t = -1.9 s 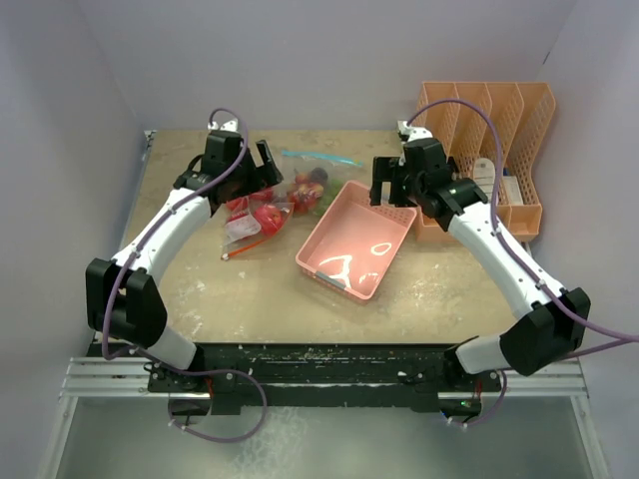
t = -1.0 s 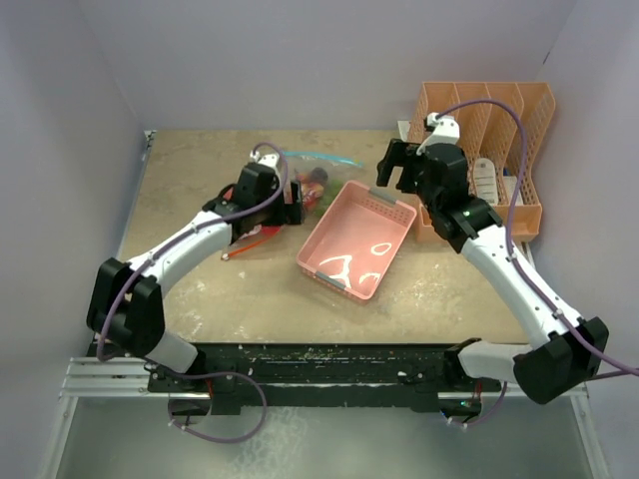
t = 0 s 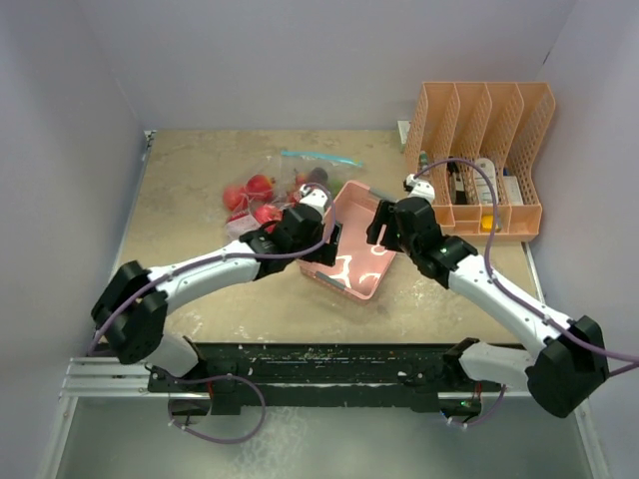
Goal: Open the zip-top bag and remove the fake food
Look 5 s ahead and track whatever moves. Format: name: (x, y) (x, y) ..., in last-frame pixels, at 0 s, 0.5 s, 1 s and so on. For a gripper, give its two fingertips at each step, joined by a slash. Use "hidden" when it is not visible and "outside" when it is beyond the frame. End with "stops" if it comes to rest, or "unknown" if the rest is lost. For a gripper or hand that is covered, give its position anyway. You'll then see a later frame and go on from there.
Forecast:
pink plastic basket: (355, 241) (356, 240) (345, 222) (274, 196) (202, 171) (179, 171) (186, 182) stops
robot's left gripper: (303, 240)/(334, 250) (310, 243)/(312, 244) (301, 225)/(301, 225) (220, 176)/(220, 176) (150, 176)/(150, 176) (154, 197)/(154, 197) (151, 211)/(178, 193) (165, 187)/(197, 171) (172, 195)/(204, 181) (179, 194)/(210, 180) (179, 191)/(211, 178)
robot's right gripper: (369, 229)/(393, 233) (373, 231)/(398, 235) (372, 233)/(397, 237) (365, 222)/(388, 225) (364, 227)/(388, 228) (361, 226)/(385, 226) (360, 226)/(384, 226) (317, 204)/(337, 201) (279, 202)/(281, 202) (280, 196)/(302, 191) (284, 216)/(297, 214)

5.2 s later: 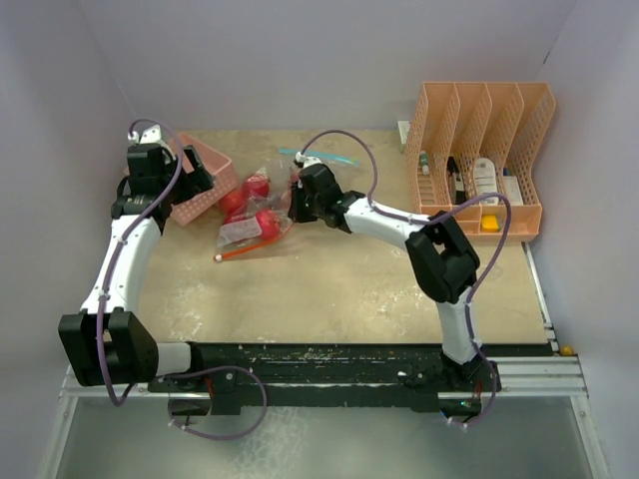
pink plastic basket: (186, 182) (189, 189) (189, 189) (189, 189) (193, 182) (193, 174) (181, 178) (175, 181) stops
orange-zip bag of red fake fruit: (253, 214) (294, 212) (343, 220) (348, 224) (349, 226) (349, 226) (348, 226) (348, 226) (355, 219) (362, 213) (363, 210)
robot's left gripper: (179, 191)/(211, 178) (192, 182)/(223, 170) (219, 184)/(249, 174) (228, 185)/(250, 177) (237, 185)/(242, 183) (233, 187)/(234, 187) (211, 195)/(212, 194) (211, 198)/(211, 198) (200, 180)/(227, 176) (257, 197)/(288, 200) (276, 219)/(309, 225)
robot's right gripper: (290, 214)/(292, 214) (327, 182)/(327, 182) (369, 181)/(369, 181) (375, 191)/(375, 191) (375, 199)/(375, 199) (371, 201)/(371, 201) (367, 202)/(367, 202) (367, 202)/(367, 202) (364, 210)/(390, 211) (369, 219)/(397, 221) (384, 228)/(384, 228)

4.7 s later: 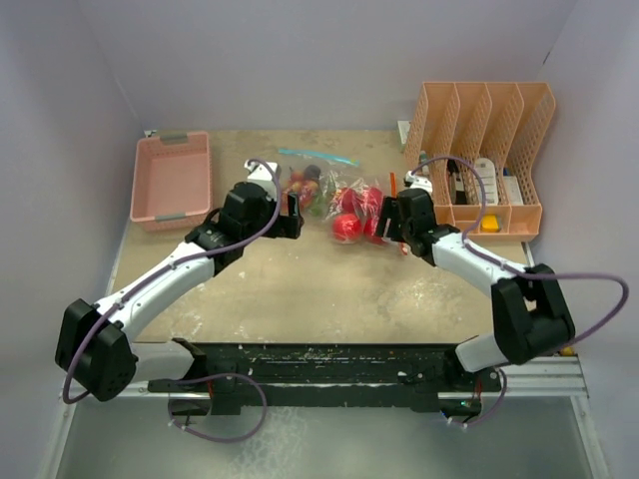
orange-zip bag of red fake fruit: (363, 212) (362, 210) (350, 226) (351, 235) (352, 242) (353, 242) (356, 241) (357, 235) (357, 237) (358, 240) (358, 243)
robot's left gripper: (269, 214)/(302, 219) (279, 223)/(311, 230) (303, 241)/(333, 253) (300, 250)/(331, 259) (304, 271)/(335, 278) (322, 295)/(344, 293) (350, 275)/(355, 274) (352, 252)/(352, 252) (353, 249)/(353, 249) (351, 249)/(351, 249) (346, 255)/(346, 255)
robot's right gripper: (379, 226)/(402, 229) (375, 227)/(375, 227) (341, 228)/(341, 228) (349, 248)/(371, 251) (354, 271)/(375, 276) (354, 266)/(374, 270) (362, 269)/(382, 273) (378, 256)/(387, 256) (355, 256)/(365, 265) (369, 253)/(372, 266) (364, 264)/(364, 264)

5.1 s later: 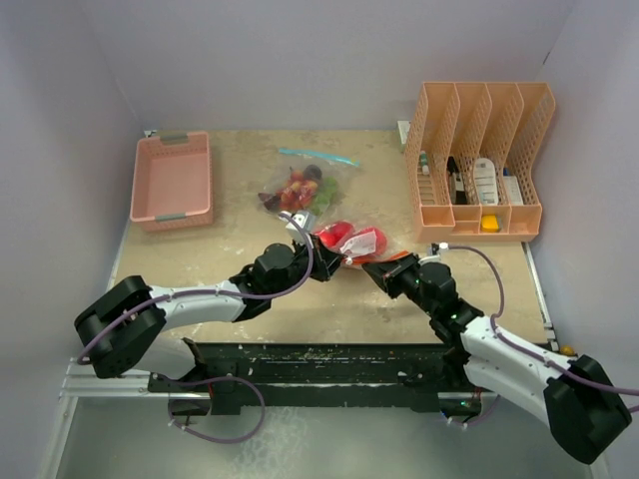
orange-zip bag of red fake fruit: (358, 243) (350, 246) (329, 257) (331, 264) (332, 266) (327, 260) (314, 268) (305, 276) (305, 273) stops
robot's left gripper: (347, 256)/(347, 256) (346, 260)/(346, 260) (335, 234)/(335, 234) (339, 250)/(339, 250) (339, 250)/(339, 250) (338, 246)/(338, 246) (319, 229)/(319, 229) (305, 224)/(316, 236) (322, 232)/(335, 253) (328, 238)/(331, 242) (331, 237)/(331, 237)
robot's right gripper: (364, 264)/(364, 264) (364, 244)/(371, 249) (356, 253)/(367, 243) (340, 251)/(348, 235) (334, 256)/(336, 250) (336, 253)/(336, 253) (342, 244)/(342, 244) (336, 243)/(336, 243) (334, 236)/(334, 236) stops

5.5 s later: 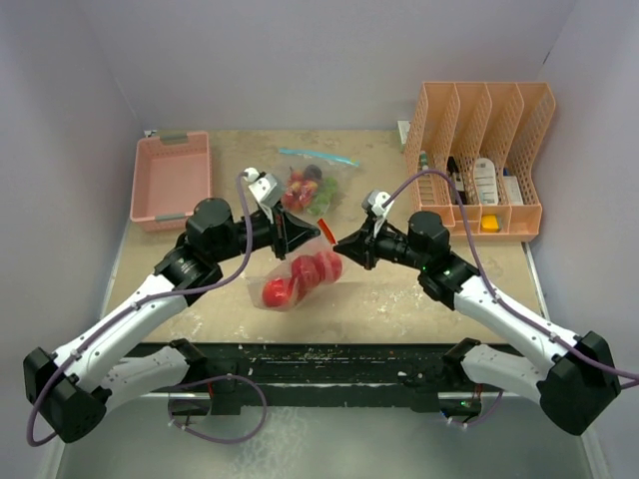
orange-zip bag of red fake fruit: (299, 271) (293, 279) (300, 277) (302, 272) (318, 266) (311, 262) (305, 257) (308, 245) (319, 262) (336, 277) (352, 284)
robot's left gripper: (320, 229)/(320, 229) (277, 210)/(277, 210) (301, 211)/(315, 223) (315, 222)/(333, 243) (327, 244)/(327, 244) (313, 234)/(313, 234) (310, 233)/(310, 233) (302, 200)/(302, 200) (325, 236)/(338, 243) (332, 233)/(351, 246) (359, 262)/(378, 278)
robot's right gripper: (335, 245)/(335, 245) (343, 258)/(343, 258) (342, 237)/(342, 237) (341, 227)/(341, 227) (341, 223)/(341, 223) (344, 220)/(344, 220) (352, 216)/(368, 208) (349, 210)/(369, 204) (344, 234)/(361, 236) (354, 234)/(354, 234) (377, 245)/(396, 256)

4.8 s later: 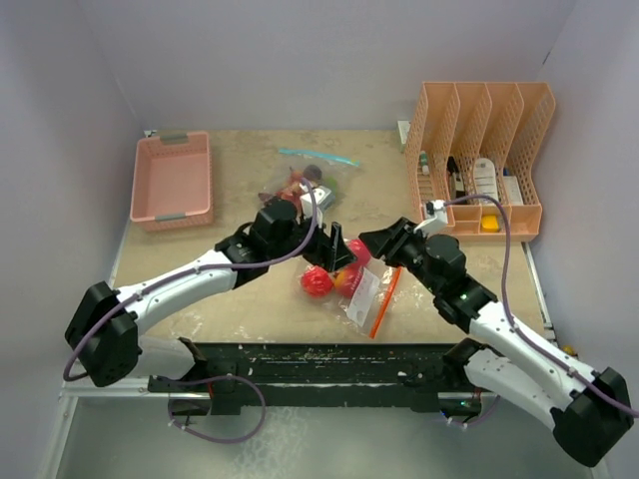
orange-zip bag of red fake fruit: (350, 283) (353, 285) (353, 285) (353, 282) (356, 273) (359, 265) (357, 266) (352, 266) (352, 268) (355, 269) (357, 271)
robot's left gripper: (338, 246)/(356, 259) (365, 267)/(385, 282) (364, 266)/(385, 282) (363, 268)/(383, 283) (371, 273)/(393, 292) (381, 277)/(386, 281) (382, 279)/(382, 279) (372, 268)/(372, 268) (379, 272)/(379, 272) (378, 270)/(378, 270) (373, 263)/(373, 263)
robot's right gripper: (362, 234)/(372, 237) (389, 268)/(406, 282) (381, 277)/(391, 285) (382, 280)/(382, 280) (383, 250)/(383, 250) (383, 252)/(383, 252) (383, 250)/(393, 254) (390, 256)/(399, 257) (376, 253)/(384, 254) (378, 252)/(380, 252) (381, 261)/(381, 261)

